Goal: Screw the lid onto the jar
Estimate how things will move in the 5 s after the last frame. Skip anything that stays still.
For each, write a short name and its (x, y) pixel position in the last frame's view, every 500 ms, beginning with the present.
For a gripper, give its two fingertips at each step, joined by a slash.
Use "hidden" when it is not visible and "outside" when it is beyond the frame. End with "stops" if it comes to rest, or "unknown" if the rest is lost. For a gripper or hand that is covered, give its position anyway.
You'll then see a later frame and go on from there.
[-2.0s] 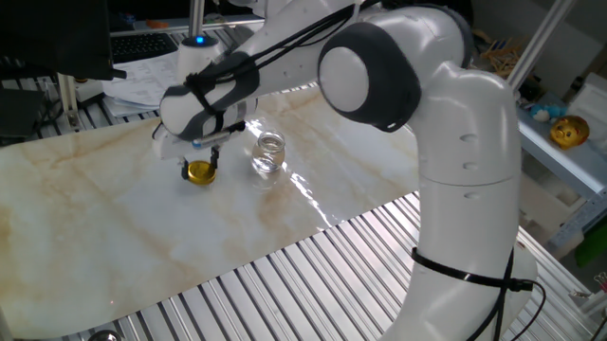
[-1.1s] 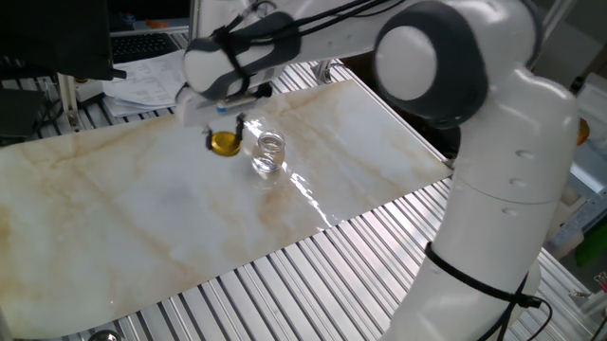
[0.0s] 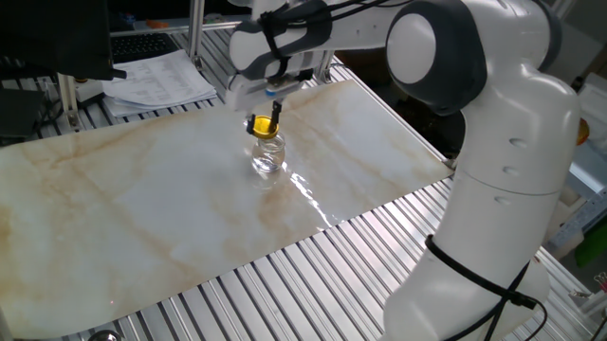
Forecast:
gold jar lid: (265, 127) (268, 127) (269, 126) (283, 124) (276, 127) (273, 132) stops
gripper: (272, 123)/(252, 132) (275, 123)/(256, 132) (279, 122)/(259, 131) (290, 121)/(271, 129) (283, 123)/(264, 131) (281, 129)/(262, 137) stops

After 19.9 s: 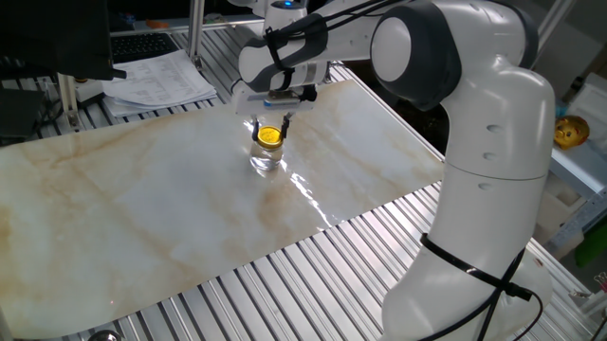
gripper: (281, 137)/(258, 139) (281, 137)/(257, 138) (281, 138)/(257, 137) (281, 138)/(257, 137) (281, 138)/(257, 137) (281, 138)/(257, 137) (284, 136)/(252, 136) (281, 132)/(251, 137) (278, 130)/(251, 139) (276, 127)/(251, 139) (276, 120)/(253, 132)

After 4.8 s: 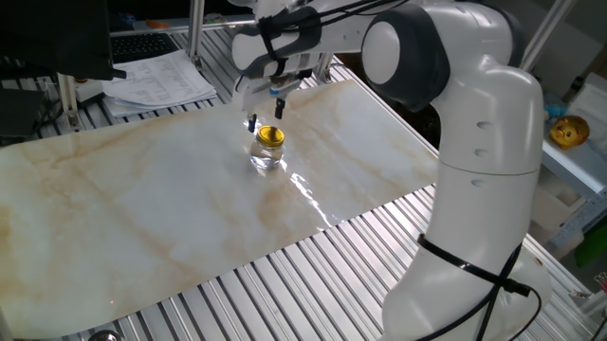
gripper: (276, 119)/(254, 131) (274, 122)/(252, 134) (276, 123)/(253, 135) (280, 121)/(257, 132) (288, 121)/(265, 134) (288, 123)/(265, 136) (290, 123)/(267, 136) (290, 124)/(266, 137) stops

